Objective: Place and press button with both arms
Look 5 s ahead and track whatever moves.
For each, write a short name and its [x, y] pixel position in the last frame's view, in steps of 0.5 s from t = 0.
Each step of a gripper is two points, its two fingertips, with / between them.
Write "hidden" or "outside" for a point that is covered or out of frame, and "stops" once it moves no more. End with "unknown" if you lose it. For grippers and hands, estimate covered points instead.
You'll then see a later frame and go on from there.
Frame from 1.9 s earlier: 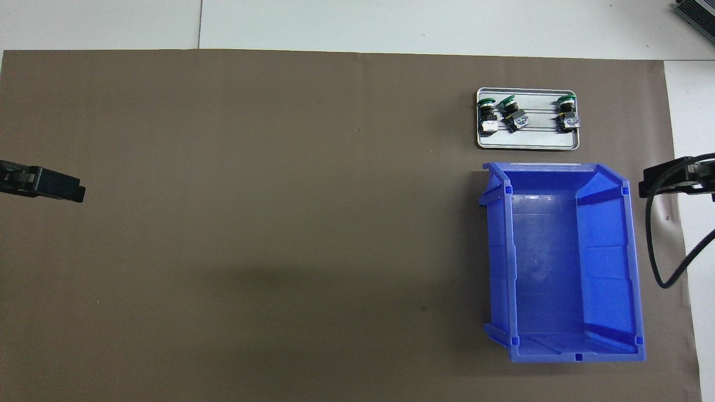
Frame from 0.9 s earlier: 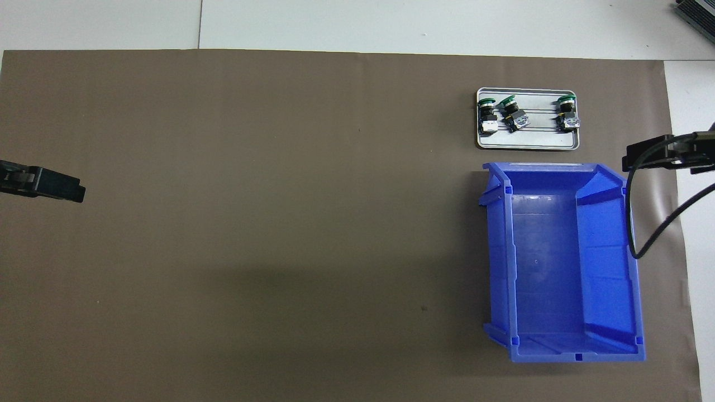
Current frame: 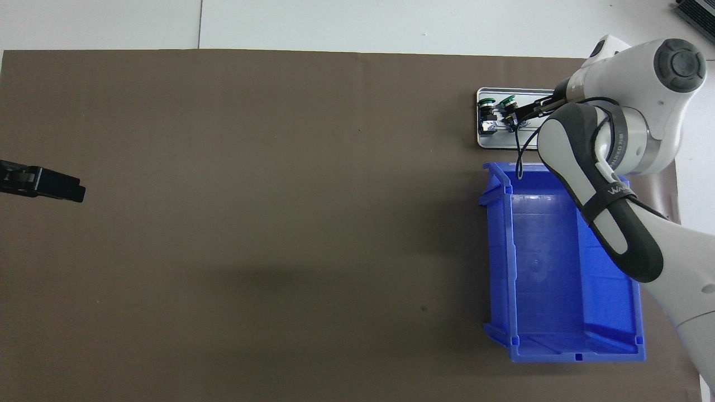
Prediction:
green push button: [514, 114] [514, 114] [516, 111] [524, 102] [525, 97] [502, 106] [423, 147] [345, 188] [297, 215] [297, 219] hidden
robot's left gripper: [77, 194]/[14, 187] [77, 194]/[14, 187] [77, 194]/[14, 187] [77, 194]/[14, 187] [77, 194]/[14, 187] [77, 194]/[14, 187] [77, 194]/[14, 187] [77, 194]/[14, 187] [78, 194]/[15, 187] [81, 191]/[19, 182] [96, 193]/[41, 166]
robot's right gripper: [557, 102]/[519, 114] [542, 106]/[508, 121] [533, 107]/[504, 120] [526, 109]/[511, 115] [548, 93]/[530, 93] [505, 111]/[488, 98] [382, 172]/[374, 153] [302, 222]/[299, 205] [295, 226]/[292, 209] [295, 229]/[292, 209] [312, 209]/[302, 167]

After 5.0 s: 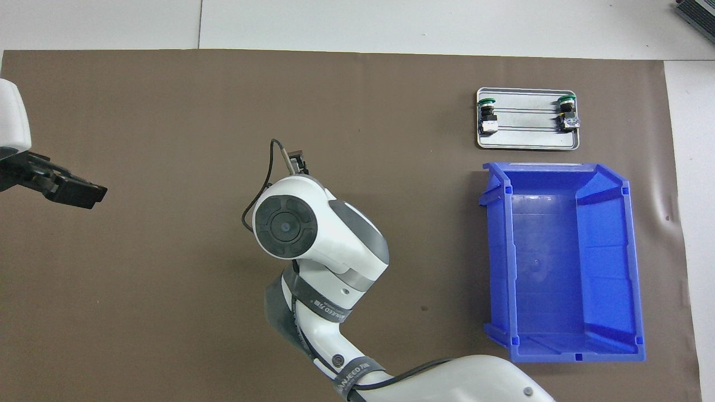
green push button: hidden [297, 221] [297, 221] hidden hidden hidden hidden hidden hidden hidden [256, 183]
robot's left gripper: [97, 193]/[43, 166] [158, 225]/[136, 175] [256, 251]/[249, 205] [291, 240]/[285, 202] [321, 227]/[313, 192] [325, 231]/[319, 198] [321, 236]/[316, 203] [317, 238]/[313, 207] [311, 227]/[310, 210] [290, 199]/[286, 182] [260, 188]/[257, 172]
robot's right gripper: [314, 208]/[303, 166] [455, 160]/[426, 117] [608, 146]/[557, 118] [712, 178]/[645, 170] [683, 182]/[620, 172] [674, 187]/[613, 176] stops

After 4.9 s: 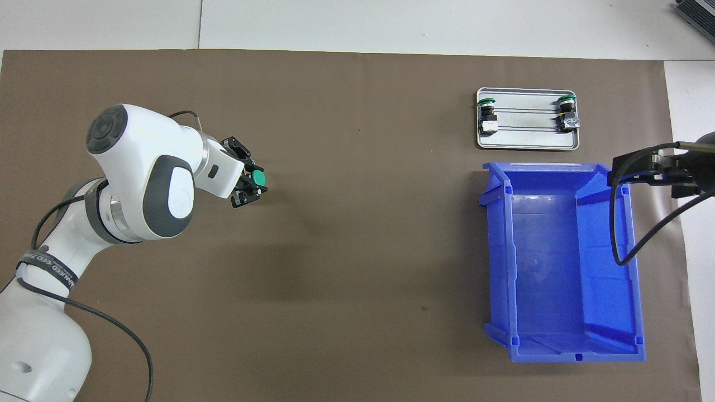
green push button: [254, 180] [264, 192] [274, 205] [266, 223] [258, 240] stops
robot's left gripper: [262, 188]/[259, 172] [274, 197]/[270, 182] [284, 209]/[279, 193] [264, 228]/[260, 211] [265, 245]/[261, 228] [263, 248]/[257, 223] [253, 247]/[247, 221] [223, 248]/[218, 222] [197, 234]/[194, 211] [196, 219]/[193, 213] [215, 212]/[215, 212]
robot's right gripper: [673, 190]/[612, 180] [671, 192]/[610, 182] [670, 196]/[610, 186] [670, 198]/[609, 187] [670, 198]/[610, 188] [670, 199]/[610, 188] [670, 199]/[609, 189] [669, 200]/[609, 189] [669, 200]/[609, 190] [691, 196]/[626, 186] [703, 195]/[636, 185]

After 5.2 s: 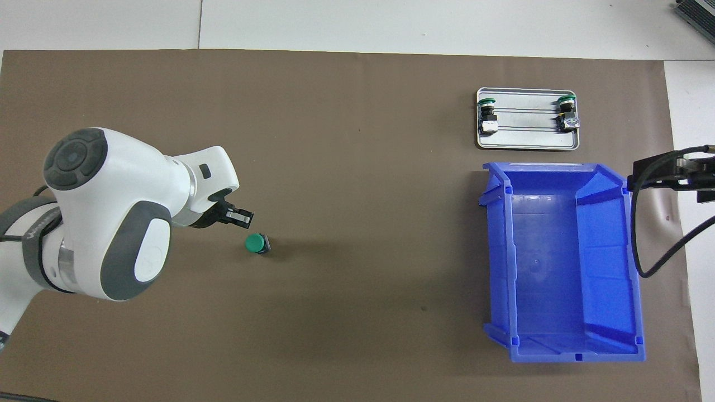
robot's left gripper: [239, 216]/[239, 216] [245, 229]/[245, 229] [253, 237]/[252, 236] [252, 235]/[251, 235] [243, 218]/[220, 211] [161, 193]/[110, 187] [51, 180]/outside [44, 181]/outside [53, 187]/outside [49, 190]/outside [46, 190]/outside
robot's right gripper: [699, 194]/[633, 184] [697, 194]/[631, 184] [696, 194]/[631, 184] [696, 194]/[631, 184] [696, 194]/[630, 184] [696, 194]/[630, 184] [696, 194]/[630, 184] [696, 194]/[630, 184] [627, 191]/[563, 187] [435, 208]/[378, 211] [305, 235]/[258, 241]

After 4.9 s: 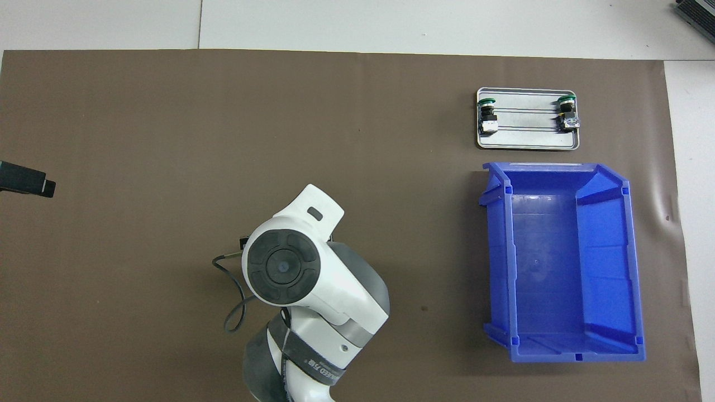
green push button: hidden hidden hidden hidden hidden hidden hidden hidden hidden [572, 185] [564, 209]
robot's right gripper: [313, 233]/[266, 238] [282, 234]/[240, 241] [278, 230]/[236, 240] [279, 233]/[239, 243] [281, 234]/[246, 243] [272, 237]/[256, 240] [273, 225]/[256, 227] [382, 160]/[360, 159] [554, 131]/[531, 131] [590, 167]/[571, 167] [578, 213]/[562, 212]

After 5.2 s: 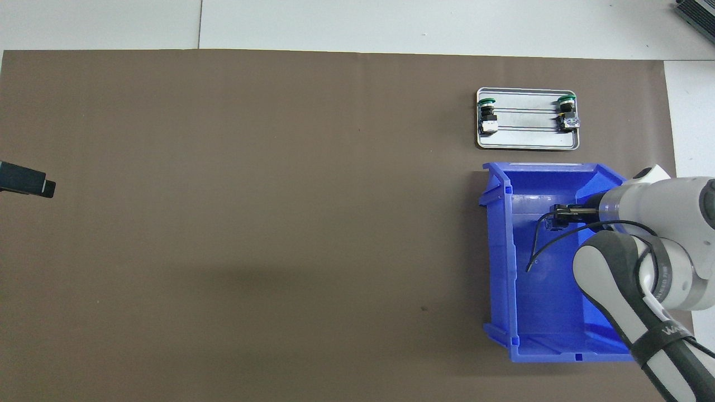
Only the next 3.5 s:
green push button: [561, 218] [540, 217] stops
robot's right gripper: [569, 215]/[553, 214] [550, 215]/[534, 214] [579, 204]/[537, 200] [663, 178]/[608, 169] outside/[666, 188] outside/[657, 193] stops

